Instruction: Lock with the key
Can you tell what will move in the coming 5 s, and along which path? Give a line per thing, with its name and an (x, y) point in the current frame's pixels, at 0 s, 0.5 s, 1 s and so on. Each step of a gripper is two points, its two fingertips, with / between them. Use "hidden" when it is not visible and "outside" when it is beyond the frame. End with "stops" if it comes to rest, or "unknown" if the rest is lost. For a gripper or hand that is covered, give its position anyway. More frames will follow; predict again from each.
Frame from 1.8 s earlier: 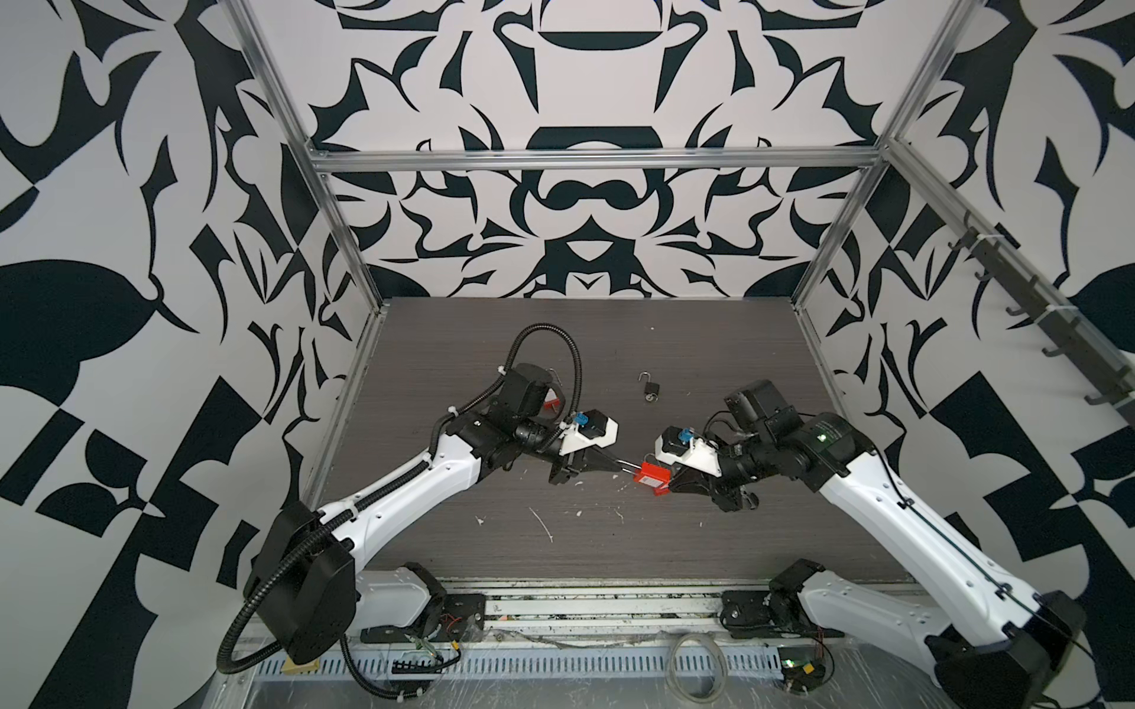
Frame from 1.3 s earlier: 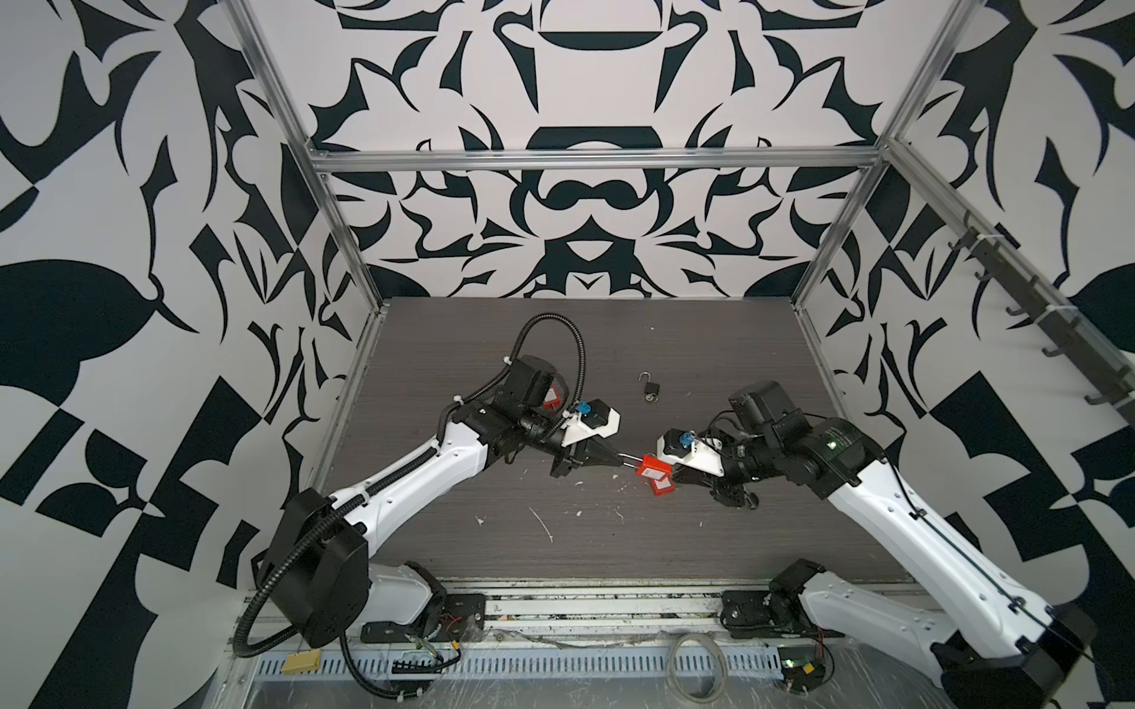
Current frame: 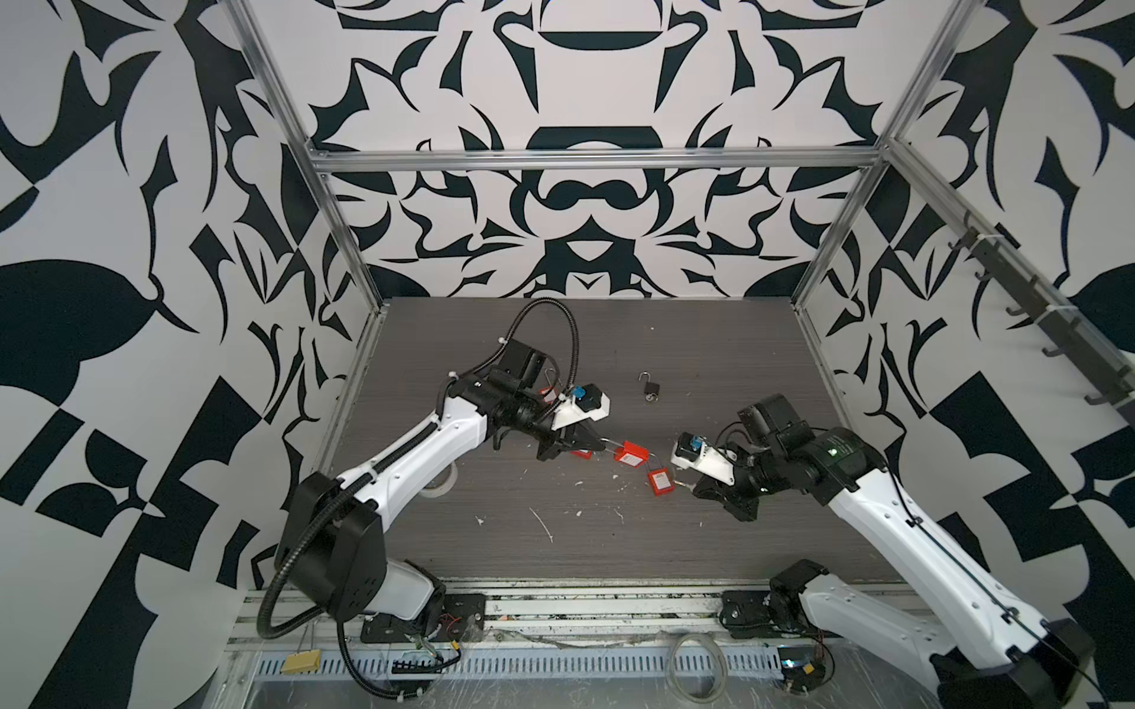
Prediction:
red padlock: (630, 454) (624, 464) (619, 487) stops
robot's left gripper: (603, 445)/(603, 447) (604, 453)/(604, 454) (606, 471)/(606, 472) (605, 478)/(606, 479) (610, 471)/(611, 475) (609, 449)/(615, 462) (576, 405)/(588, 422) (542, 412)/(571, 446) (534, 406)/(567, 435) (531, 406)/(567, 431) (513, 407)/(552, 430)
robot's right gripper: (695, 494)/(696, 492) (694, 460)/(694, 459) (693, 460)/(694, 459) (684, 466)/(685, 465) (675, 484)/(677, 483) (660, 501)/(661, 501) (643, 496)/(644, 496) (641, 490)/(642, 490) (634, 491)/(642, 488) (625, 470)/(643, 459) (593, 465)/(610, 442)

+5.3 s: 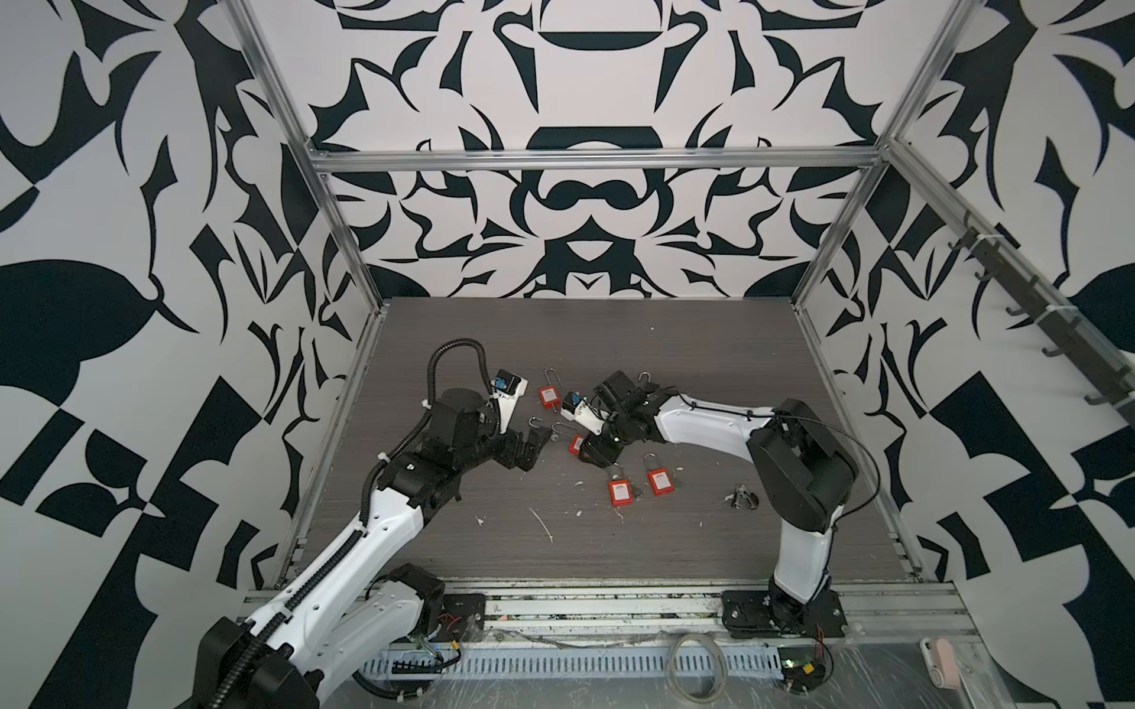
red padlock: (582, 447) (578, 447) (576, 447) (581, 442) (606, 456) (613, 463) (612, 467) (613, 472) (614, 478) (621, 481) (621, 485)
robot's left gripper: (510, 409)/(550, 431) (509, 408)/(549, 430) (508, 407)/(548, 430) (508, 405)/(548, 430) (551, 426)/(564, 458) (576, 442)/(579, 466) (579, 452)/(580, 460) (581, 465)/(581, 467) (581, 472)/(581, 474) (588, 475)/(588, 477) (597, 479)/(597, 481)
robot's right gripper: (581, 458)/(593, 440) (575, 463)/(584, 449) (571, 461)/(584, 444) (578, 457)/(587, 444) (612, 467)/(616, 447) (619, 481)/(621, 460) (617, 481)/(618, 461) (617, 490)/(618, 462) (620, 488)/(621, 471) (627, 494)/(627, 482) (624, 494)/(624, 481)

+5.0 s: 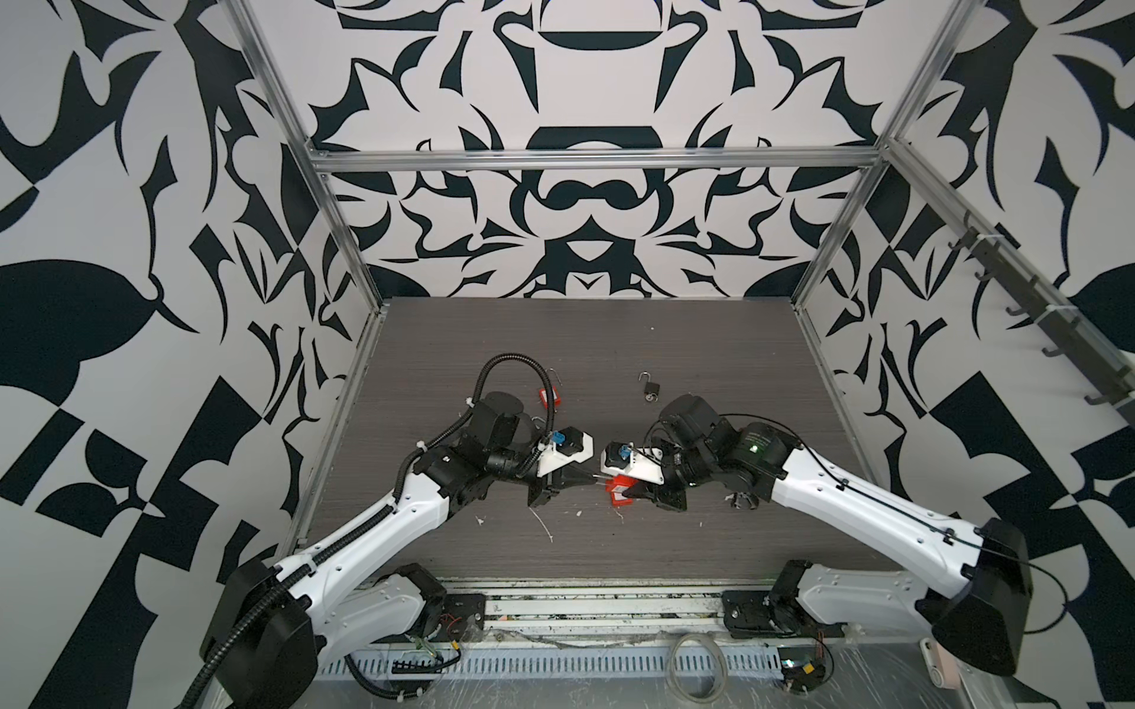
robot's right gripper: (624, 494)/(624, 482) (614, 498)/(614, 479) (643, 507)/(644, 470) (655, 505)/(655, 478) (648, 504)/(648, 485) (647, 499)/(647, 491) (652, 497)/(654, 476) (650, 502)/(650, 497) (648, 501)/(647, 499) (659, 499)/(659, 497) (659, 491)/(659, 489)

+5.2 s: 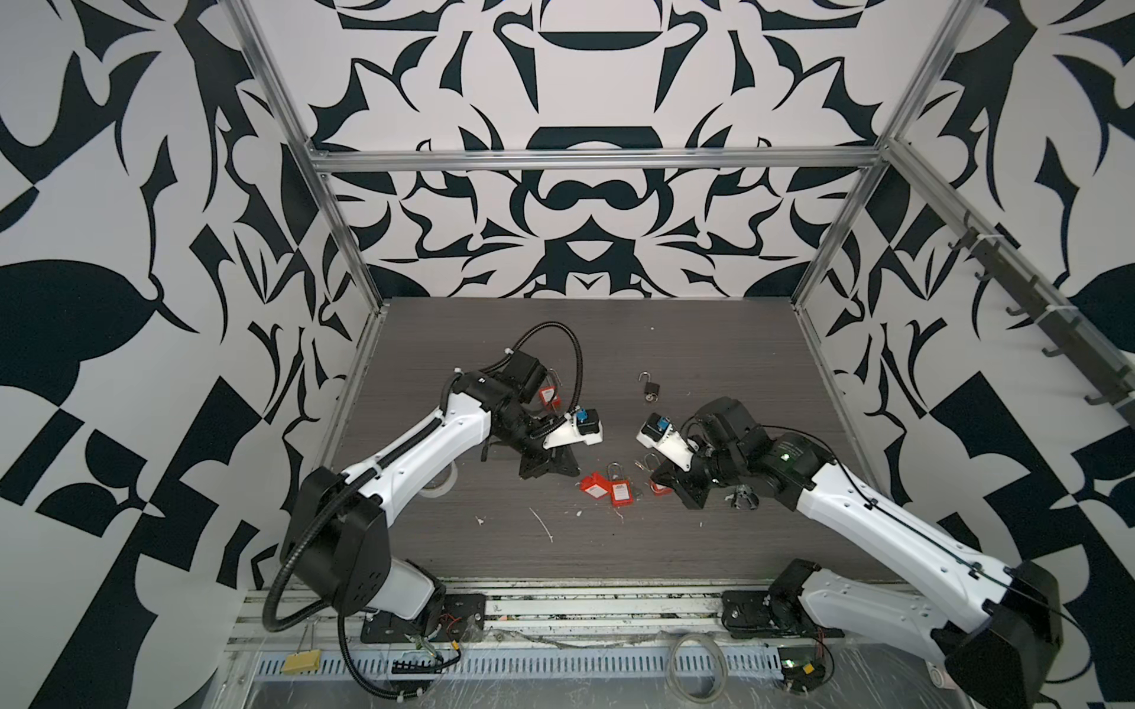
red padlock: (594, 484) (575, 498) stops
robot's left gripper: (577, 471)/(576, 473) (564, 481)/(564, 482) (570, 476)/(570, 479) (577, 452)/(581, 468) (537, 398)/(553, 420) (516, 398)/(543, 419) (516, 392)/(548, 412) (525, 385)/(557, 402) (536, 386)/(567, 403) stops
robot's right gripper: (654, 478)/(654, 477) (658, 469)/(659, 468) (645, 481)/(647, 481) (631, 482)/(632, 482) (607, 486)/(608, 485) (589, 493)/(600, 491) (595, 462)/(616, 455) (636, 404)/(664, 403) (639, 390)/(665, 392) stops

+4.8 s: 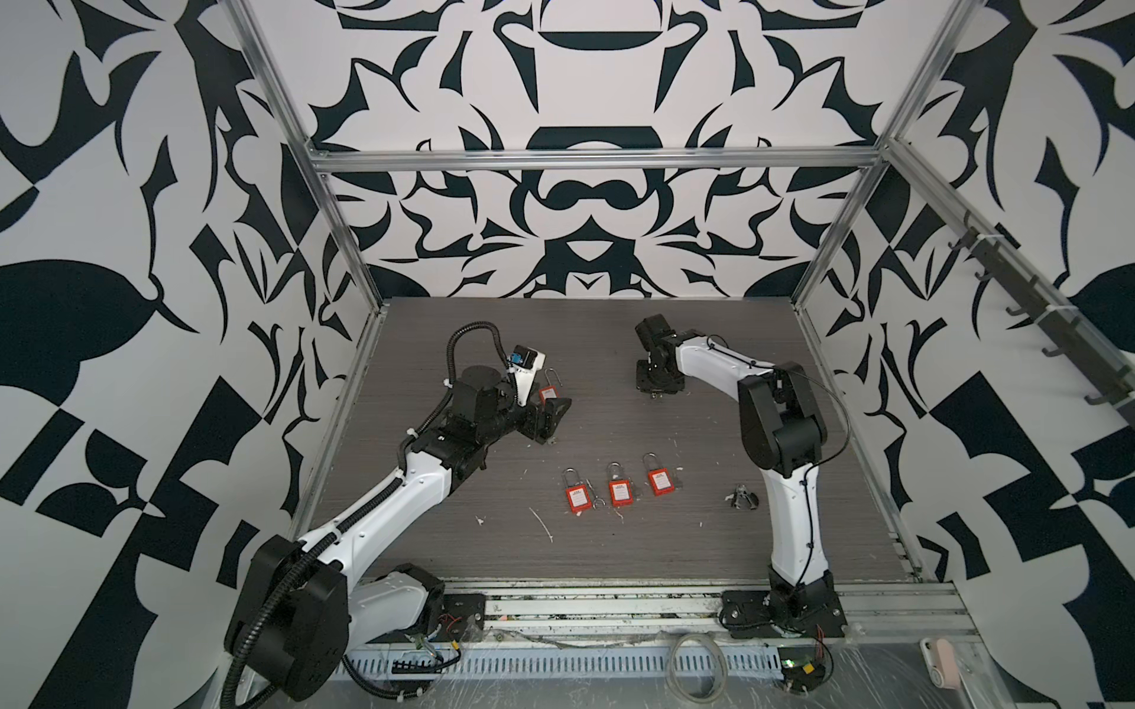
small black padlock: (651, 388) (644, 385) (629, 408) (616, 444) (614, 442) (614, 445) (615, 449) (619, 449) (621, 449) (620, 452) (616, 461)
robot's left gripper: (541, 386)/(571, 402) (542, 386)/(572, 405) (567, 392)/(586, 419) (592, 423)/(602, 445) (598, 438)/(604, 452) (602, 445)/(606, 456) (605, 451)/(605, 453) (608, 450)/(608, 452) (607, 448)/(608, 450) (608, 450)/(608, 453) (607, 459)/(607, 461)
robot's right gripper: (647, 386)/(662, 386) (642, 384)/(654, 382) (628, 423)/(636, 411) (620, 451)/(624, 434) (619, 442)/(624, 425) (618, 447)/(622, 430) (617, 451)/(621, 434) (630, 461)/(637, 426) (632, 481)/(636, 447) (629, 477)/(633, 447) (618, 471)/(619, 460)

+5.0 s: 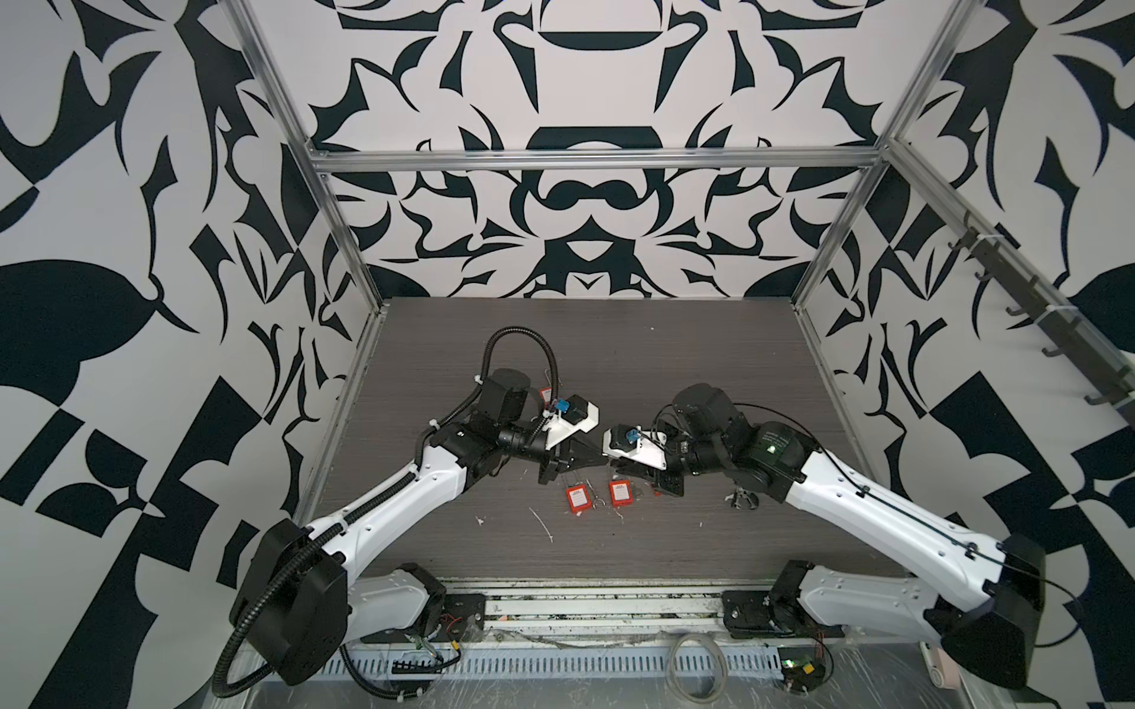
robot's right gripper: (618, 471)/(619, 459) (619, 476)/(620, 468) (622, 483)/(622, 475) (622, 479)/(622, 472) (623, 473)/(623, 466) (644, 460)/(648, 440) (648, 480)/(650, 468) (644, 484)/(645, 474) stops

